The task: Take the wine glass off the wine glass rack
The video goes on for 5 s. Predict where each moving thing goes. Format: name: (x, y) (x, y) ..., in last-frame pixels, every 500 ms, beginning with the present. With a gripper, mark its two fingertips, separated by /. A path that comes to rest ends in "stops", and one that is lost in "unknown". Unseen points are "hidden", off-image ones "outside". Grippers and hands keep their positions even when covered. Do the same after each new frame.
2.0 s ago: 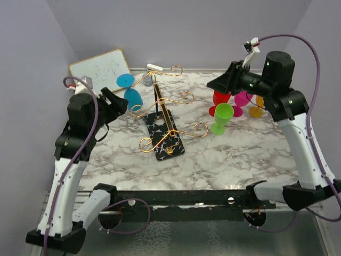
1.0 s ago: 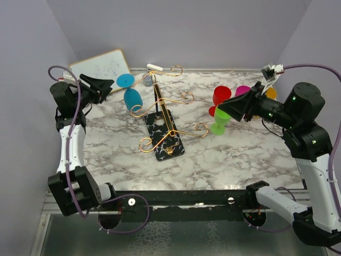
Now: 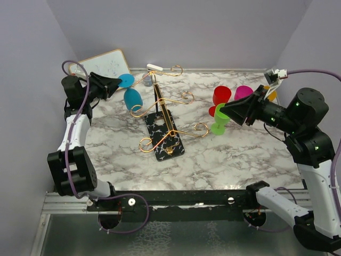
blue wine glass: (131, 93) (129, 92) (132, 94) (137, 86) (142, 60) (172, 72) (194, 90) (207, 103) (208, 103) (211, 101) (219, 93)
robot's left gripper: (120, 82)/(120, 79) (121, 79)/(121, 79) (124, 81)/(124, 81) (131, 72)/(131, 72) (129, 41)/(129, 41) (170, 70)/(170, 70) (197, 97)/(197, 97) (204, 102)/(204, 102) (205, 102)/(205, 102) (209, 102)/(209, 102) (187, 92)/(196, 98)
robot's right gripper: (221, 107)/(225, 104) (222, 108)/(226, 104) (222, 108)/(226, 105) (223, 109)/(226, 106) (221, 110)/(224, 107) (213, 106)/(215, 101) (216, 107)/(216, 101) (218, 107)/(219, 101) (222, 106)/(224, 100) (219, 107)/(219, 106) (225, 111)/(226, 110)

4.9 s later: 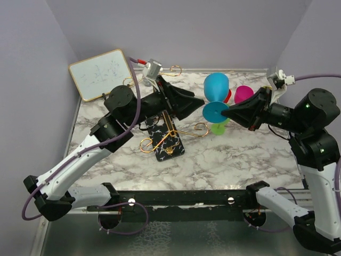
blue wine glass: (216, 96) (231, 80) (224, 51) (197, 63) (177, 76) (172, 87) (161, 97) (154, 105) (175, 107) (187, 110) (191, 111)
robot's left gripper: (194, 93)/(203, 99) (183, 110)/(190, 112) (176, 112)/(182, 112) (153, 112)/(159, 108) (156, 115)/(163, 109) (162, 113)/(162, 112) (153, 116)/(153, 116) (137, 119)/(137, 119) (151, 113)/(151, 113) (162, 113)/(162, 113) (165, 112)/(165, 112)
robot's right gripper: (222, 111)/(223, 110) (228, 106)/(229, 105) (217, 79)/(218, 78) (177, 98)/(178, 96) (170, 108)/(171, 107) (164, 119)/(165, 118) (183, 125)/(190, 115) (197, 98)/(204, 93) (209, 86)/(215, 83) (213, 92)/(220, 85) (210, 99)/(217, 92)

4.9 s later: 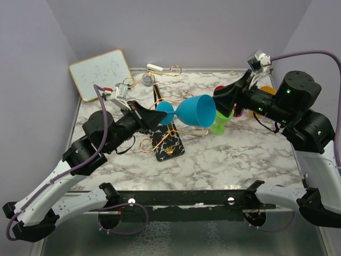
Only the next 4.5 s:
blue wine glass: (190, 111) (192, 111) (197, 108) (211, 97) (230, 81) (250, 78) (251, 101) (247, 119) (242, 118) (243, 119)
robot's left gripper: (165, 112)/(165, 112) (165, 112)/(165, 112) (170, 112)/(170, 112) (150, 114)/(156, 113) (143, 116)/(150, 115) (140, 118)/(148, 118) (138, 117)/(146, 117) (133, 121)/(141, 121) (131, 126)/(139, 126) (125, 129)/(133, 129)
robot's right gripper: (207, 99)/(213, 92) (219, 100)/(226, 93) (206, 100)/(207, 99) (225, 88)/(226, 88) (241, 82)/(242, 82) (259, 67)/(260, 67) (272, 108)/(273, 108) (258, 117)/(259, 117) (254, 116)/(256, 117) (253, 106)/(264, 109)

